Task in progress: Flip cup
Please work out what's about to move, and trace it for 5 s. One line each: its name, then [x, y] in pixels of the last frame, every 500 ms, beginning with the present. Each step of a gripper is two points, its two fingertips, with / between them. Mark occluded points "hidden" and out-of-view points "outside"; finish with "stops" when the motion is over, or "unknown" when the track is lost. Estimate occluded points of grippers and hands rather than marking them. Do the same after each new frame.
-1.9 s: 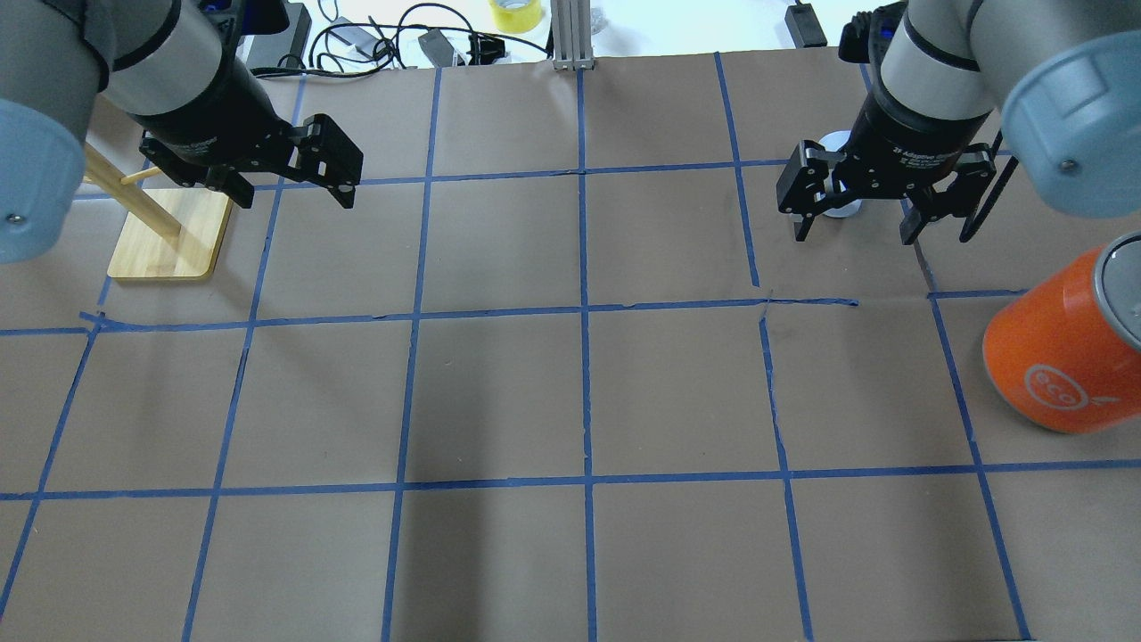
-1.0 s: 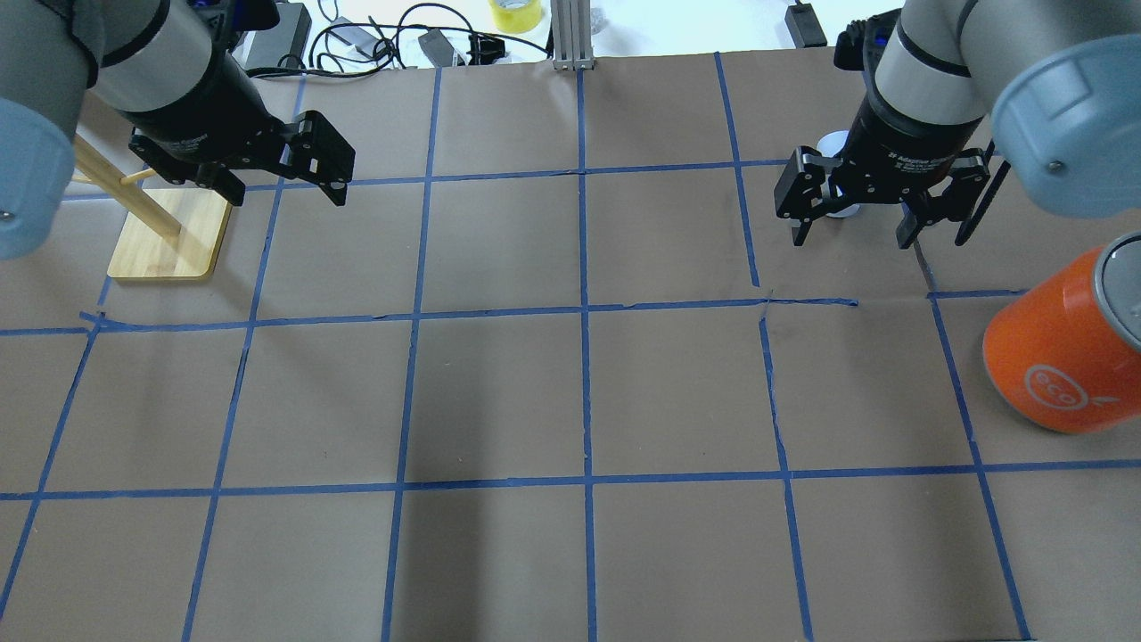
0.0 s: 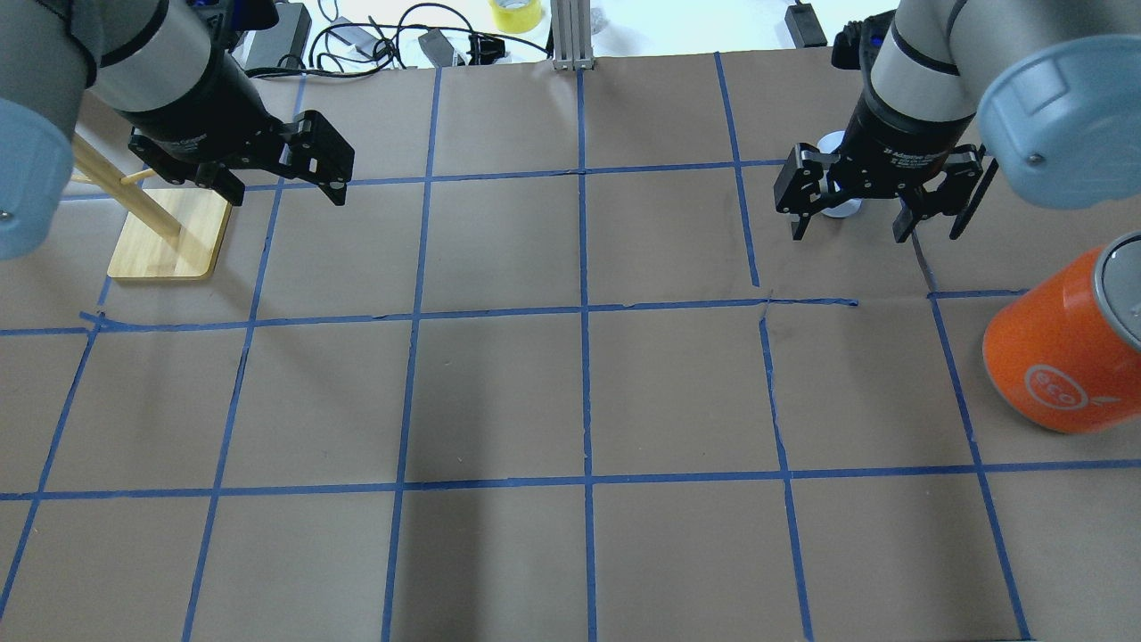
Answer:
light blue cup: [841, 175] [841, 175] [841, 175] [841, 175] [842, 175] [843, 176] [844, 176] [808, 177] [723, 179] [638, 181] [569, 201]
robot's right gripper: [798, 218]/[890, 221] [790, 209]/[877, 212] [813, 202]/[890, 205] [808, 195]/[874, 195] [815, 187]/[878, 187] [821, 181]/[883, 180] [816, 182]/[877, 182] [821, 177]/[871, 174] [784, 156]/[832, 145] [647, 174]/[687, 148] [543, 231]/[564, 189]

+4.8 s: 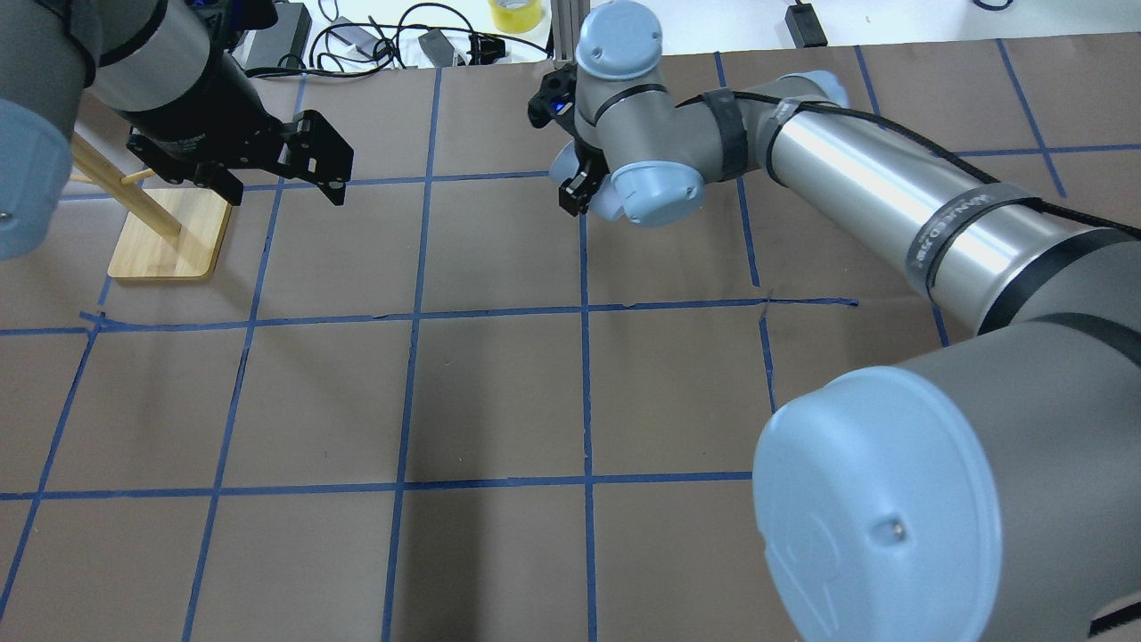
light blue cup: [590, 182] [542, 226] [513, 258] [515, 264] [514, 266] [511, 268] [510, 271] [507, 272] [510, 277] stops
robot's left gripper: [244, 197]/[338, 196] [243, 196]/[337, 194] [243, 197]/[336, 196] [243, 198]/[336, 196] [244, 198]/[337, 196] [244, 200]/[337, 198] [233, 198]/[325, 194] [222, 197]/[313, 191] [248, 211]/[325, 192] [360, 250]/[415, 224] [419, 269]/[461, 241]
robot's right gripper: [581, 207]/[613, 172] [521, 254]/[530, 208] [523, 282]/[521, 235] [524, 287]/[521, 240] [523, 288]/[520, 240] [518, 290]/[515, 242] [512, 291]/[509, 233] [523, 252]/[533, 191] [642, 173]/[688, 125] [726, 143]/[795, 113] [776, 124]/[853, 101]

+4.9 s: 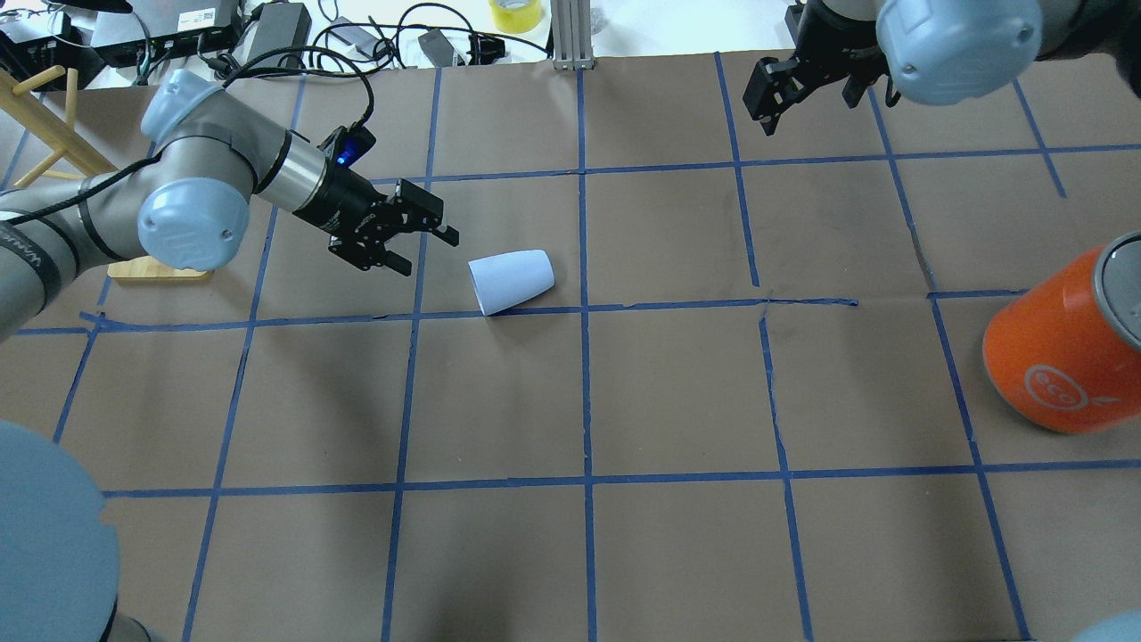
light blue cup: [512, 280] [512, 280] [513, 278] [508, 265] [481, 229] [457, 200] [446, 191] [464, 200] [470, 192] [424, 162] [387, 181]
robot's left gripper: [412, 268]/[456, 239] [454, 275]/[488, 244] [493, 262]/[509, 241] [504, 247]/[506, 244] [488, 193]/[490, 191] [462, 171]/[465, 170] [463, 172]/[466, 171] [492, 188]/[495, 188] [493, 179]/[496, 180] [427, 141]/[430, 142] [355, 166]/[358, 167]
robot's right gripper: [768, 127]/[845, 103] [795, 117]/[876, 101] [778, 109]/[862, 102] [767, 113]/[851, 106] [764, 133]/[847, 126] [763, 136]/[846, 128] [765, 141]/[848, 133] [766, 150]/[849, 142] stops

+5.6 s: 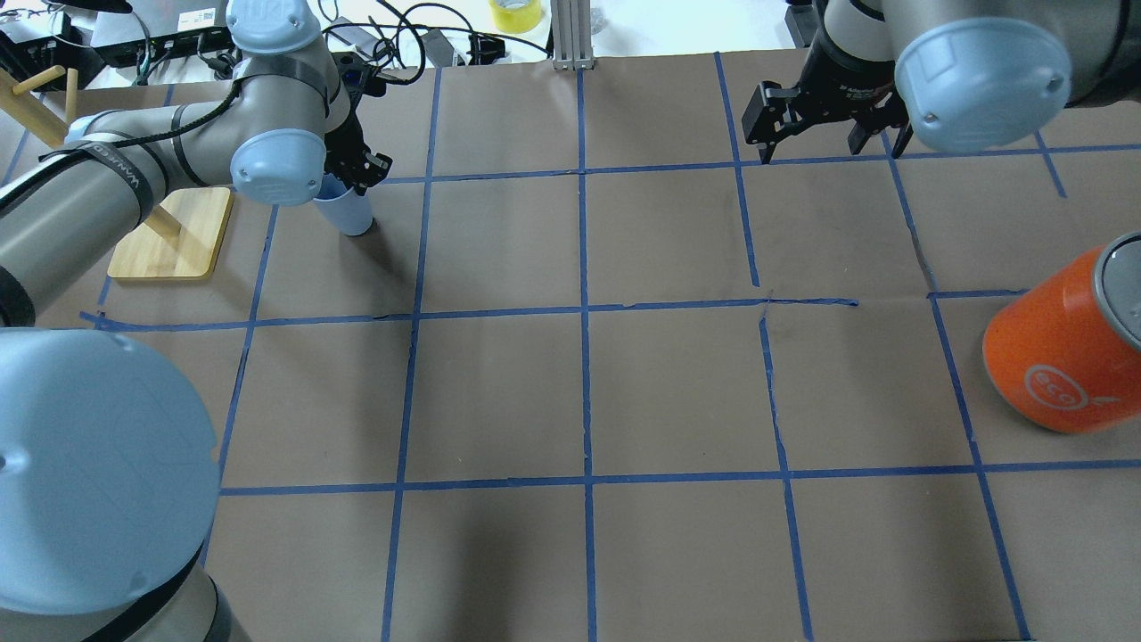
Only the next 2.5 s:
robot's left gripper: [354, 186]/[361, 188] [321, 166]/[367, 178] [267, 136]/[342, 154] [261, 130]/[351, 147] [278, 154]/[369, 161] [276, 186]/[368, 191]
robot's right gripper: [766, 156]/[848, 148] [765, 164]/[847, 156] [768, 165]/[851, 157] [781, 185]/[870, 178] [794, 212]/[886, 203] [792, 209]/[883, 201]

